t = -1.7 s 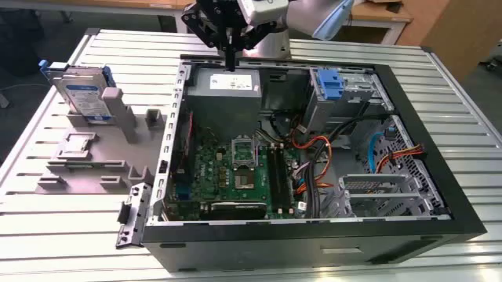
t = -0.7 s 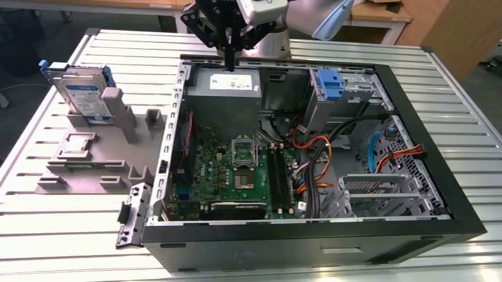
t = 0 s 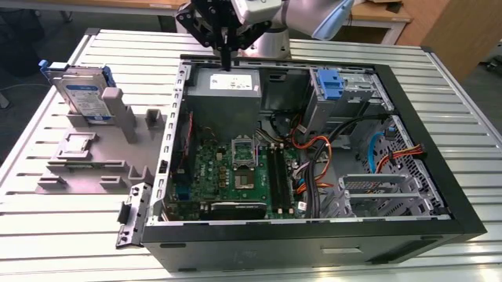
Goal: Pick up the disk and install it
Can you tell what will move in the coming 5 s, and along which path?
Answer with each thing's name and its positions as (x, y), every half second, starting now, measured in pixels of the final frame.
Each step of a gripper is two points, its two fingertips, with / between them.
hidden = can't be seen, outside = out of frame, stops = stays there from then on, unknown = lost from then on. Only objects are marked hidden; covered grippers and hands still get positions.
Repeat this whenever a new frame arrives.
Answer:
black robot gripper: (224, 69)/(228, 70) (221, 67)/(225, 68) (217, 66)/(221, 66) (213, 65)/(217, 66) (209, 65)/(213, 66) (206, 64)/(209, 65) (202, 64)/(206, 65) (200, 63)/(204, 64) (196, 63)/(200, 63) (192, 63)/(196, 63) (187, 63)/(192, 63)

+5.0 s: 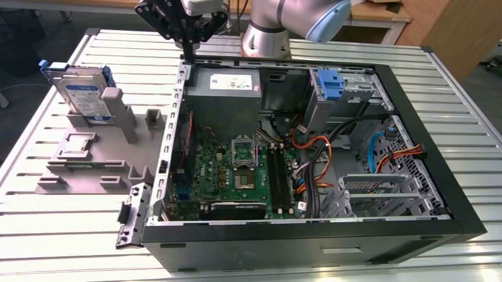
black robot gripper: (187, 63)/(192, 63) (185, 63)/(189, 63) (182, 62)/(186, 63) (179, 62)/(183, 63) (175, 62)/(180, 63) (172, 62)/(176, 63) (168, 62)/(173, 63) (164, 62)/(169, 63) (161, 62)/(165, 63) (157, 62)/(162, 63) (154, 62)/(159, 63)

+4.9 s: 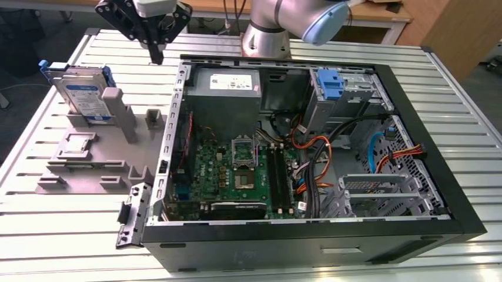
black robot gripper: (155, 63)/(160, 63) (152, 61)/(157, 62) (149, 60)/(155, 61) (147, 59)/(152, 59) (143, 58)/(148, 58) (138, 57)/(143, 58) (132, 56)/(137, 57) (125, 56)/(130, 57) (118, 55)/(123, 56) (111, 55)/(117, 56) (111, 55)/(116, 56)

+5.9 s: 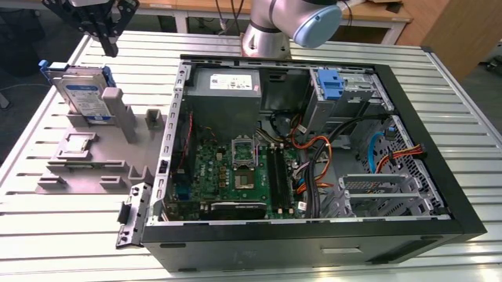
black robot gripper: (109, 55)/(114, 56) (106, 55)/(111, 56) (103, 55)/(108, 56) (100, 55)/(105, 56) (97, 55)/(102, 55) (93, 54)/(99, 55) (89, 54)/(95, 55) (86, 54)/(91, 55) (82, 54)/(87, 55) (78, 54)/(83, 55) (74, 54)/(78, 55)

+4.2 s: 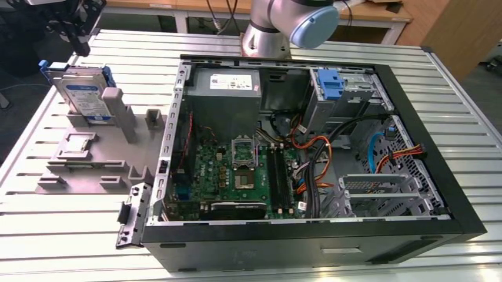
black robot gripper: (80, 54)/(85, 55) (76, 54)/(81, 55) (72, 54)/(76, 55) (66, 54)/(71, 55) (61, 54)/(65, 55) (55, 54)/(60, 55) (51, 54)/(56, 55) stops

